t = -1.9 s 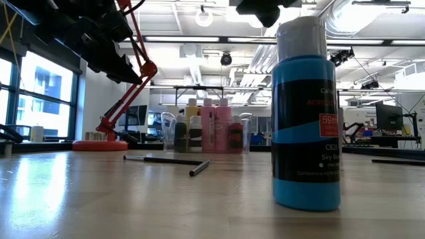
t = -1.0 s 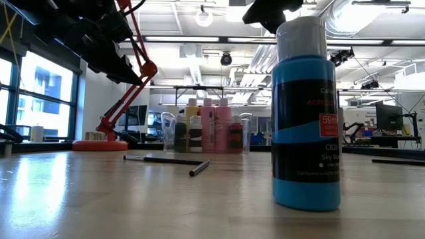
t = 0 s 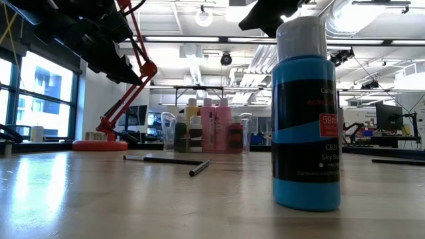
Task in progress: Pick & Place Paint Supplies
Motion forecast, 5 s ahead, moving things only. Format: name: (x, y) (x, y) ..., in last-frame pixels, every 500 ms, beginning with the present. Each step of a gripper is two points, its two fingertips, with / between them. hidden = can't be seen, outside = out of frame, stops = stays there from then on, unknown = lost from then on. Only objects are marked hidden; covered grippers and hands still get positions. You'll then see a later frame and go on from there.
robot's right gripper: (240, 26)/(240, 26) (240, 26)/(240, 26) (247, 28)/(247, 28) (275, 16)/(275, 16) (271, 18)/(271, 19) (289, 40)/(278, 55) (286, 49)/(272, 65) (285, 80)/(272, 92) (294, 87)/(279, 99) (291, 85)/(277, 97) (289, 86)/(278, 95)

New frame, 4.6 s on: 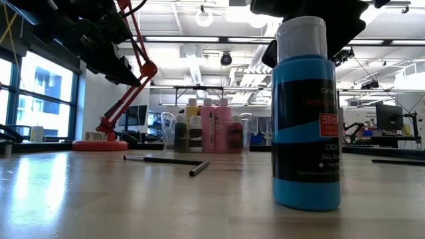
small yellow paint bottle: hidden hidden hidden (263, 96) (234, 54) (218, 54) (210, 62) (212, 89) (212, 105) (213, 118) (215, 128)
robot's left gripper: (139, 85)/(135, 81) (139, 85)/(135, 81) (139, 85)/(135, 81) (139, 85)/(135, 82) (138, 86)/(134, 82) (132, 92)/(127, 89) (127, 96)/(123, 93) stops
robot's right gripper: (291, 85)/(277, 97) (288, 87)/(278, 95) (288, 87)/(279, 94) (266, 53)/(262, 62) (237, 27)/(237, 34) (221, 26)/(224, 31) (210, 44)/(214, 47) (212, 74)/(215, 76) (212, 88)/(216, 89) (211, 107)/(214, 108) (212, 113)/(216, 114)

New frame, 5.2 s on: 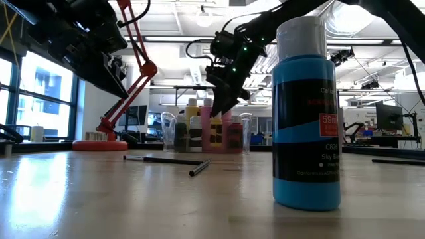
robot's left gripper: (126, 97)/(121, 94) (126, 97)/(121, 94) (126, 97)/(121, 94) (125, 97)/(121, 94) (123, 99)/(118, 96) (128, 95)/(124, 92) (139, 88)/(136, 85) (137, 89)/(134, 86) (139, 91)/(137, 89) stops
robot's right gripper: (213, 115)/(216, 116) (213, 116)/(218, 117) (212, 115)/(218, 116) (215, 109)/(220, 111) (210, 86)/(215, 89) (227, 91)/(228, 91) (219, 89)/(219, 89) (206, 89)/(206, 89) (204, 93)/(204, 93) (202, 100)/(202, 100) (204, 104)/(204, 104)

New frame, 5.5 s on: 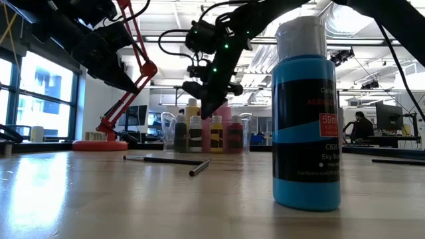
robot's right gripper: (204, 117)/(204, 117) (212, 120)/(212, 120) (217, 120)/(217, 120) (221, 120)/(221, 120) (217, 120)/(217, 120) (205, 115)/(205, 115) (206, 124)/(206, 124) (212, 126)/(212, 126) (218, 127)/(218, 127) (217, 129)/(217, 129) (219, 131)/(219, 131)

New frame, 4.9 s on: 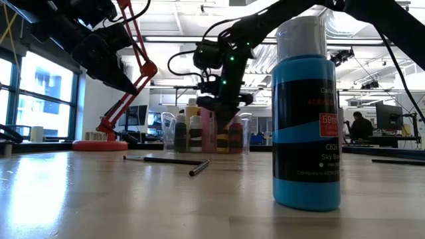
robot's left gripper: (137, 94)/(135, 92) (137, 94)/(135, 92) (137, 94)/(135, 92) (137, 94)/(135, 92) (137, 94)/(135, 92) (137, 94)/(135, 92) (137, 94)/(135, 92) (137, 94)/(135, 92) (137, 92)/(134, 90) (139, 89)/(136, 86) (146, 80)/(144, 78)
robot's right gripper: (219, 131)/(219, 131) (218, 127)/(218, 127) (224, 124)/(224, 124) (223, 127)/(223, 127) (220, 126)/(220, 126) (218, 125)/(218, 125) (219, 107)/(219, 107) (238, 86)/(238, 86) (256, 114)/(256, 114) (264, 82)/(264, 82) outside

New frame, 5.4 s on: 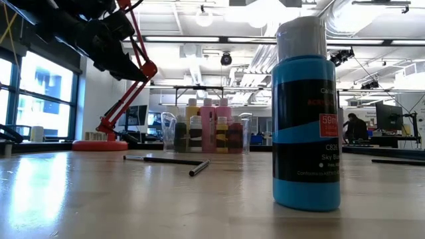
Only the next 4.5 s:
sky blue paint bottle: (305, 117) (305, 117) (305, 117) (305, 117) (305, 117) (305, 117) (305, 117) (290, 98) (264, 66) (239, 34)
robot's left gripper: (147, 80)/(144, 77) (146, 81)/(144, 77) (146, 81)/(144, 77) (138, 90)/(136, 86) (138, 91)/(136, 87) (138, 91)/(136, 87) (138, 91)/(136, 87) (138, 91)/(136, 87) (138, 91)/(136, 87) (134, 94)/(132, 91)
robot's right gripper: outside outside outside outside/(263, 23) outside/(271, 7) (326, 2)/(273, 49) (320, 26)/(268, 70) (309, 37)/(276, 65) (305, 30)/(280, 53) outside/(239, 2)

